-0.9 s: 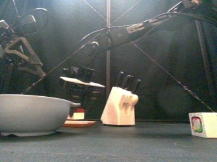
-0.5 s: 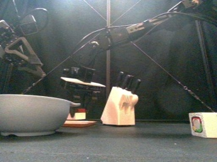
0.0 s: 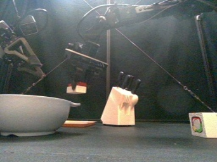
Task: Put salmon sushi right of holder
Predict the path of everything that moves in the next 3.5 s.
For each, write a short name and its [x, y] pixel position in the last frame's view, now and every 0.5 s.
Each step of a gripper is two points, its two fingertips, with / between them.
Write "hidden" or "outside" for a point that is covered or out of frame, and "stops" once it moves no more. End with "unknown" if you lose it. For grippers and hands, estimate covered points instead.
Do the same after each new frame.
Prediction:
red-topped salmon sushi block: [77, 88] [95, 67] [120, 77] [146, 86] [166, 97] [167, 113] [168, 117] [168, 122]
right gripper: [74, 90]/[82, 88] [93, 69]/[100, 67] [118, 78]/[127, 76] [143, 87]/[153, 86] [163, 98]/[174, 97] [164, 116]/[174, 114] [163, 118]/[174, 116] [160, 117]/[174, 117]

